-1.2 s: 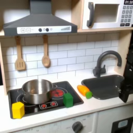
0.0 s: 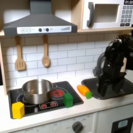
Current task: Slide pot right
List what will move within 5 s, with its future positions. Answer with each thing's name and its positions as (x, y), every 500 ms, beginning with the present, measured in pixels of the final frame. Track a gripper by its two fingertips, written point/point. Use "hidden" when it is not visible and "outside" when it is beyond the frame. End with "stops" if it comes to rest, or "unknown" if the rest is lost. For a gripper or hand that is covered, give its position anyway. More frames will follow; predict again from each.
gripper: (102, 95)/(113, 92) (90, 92)/(101, 89) (75, 88)/(86, 85) (64, 86)/(74, 83) (54, 84)/(65, 81) (45, 84)/(56, 81) (40, 85)/(51, 81) (38, 85)/(48, 82) (38, 84)/(48, 82) (36, 86)/(47, 84) (36, 88)/(46, 86)

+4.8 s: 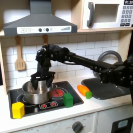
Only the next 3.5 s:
steel pot: (38, 92) (38, 92) (42, 92) (49, 91) (56, 90) (59, 90) stops
gripper: (36, 88)/(46, 85) (36, 90)/(47, 87) (39, 93)/(49, 91) (47, 92)/(57, 90) (55, 90)/(65, 87) (59, 86)/(68, 84) (61, 80)/(71, 78) (61, 80)/(71, 78)

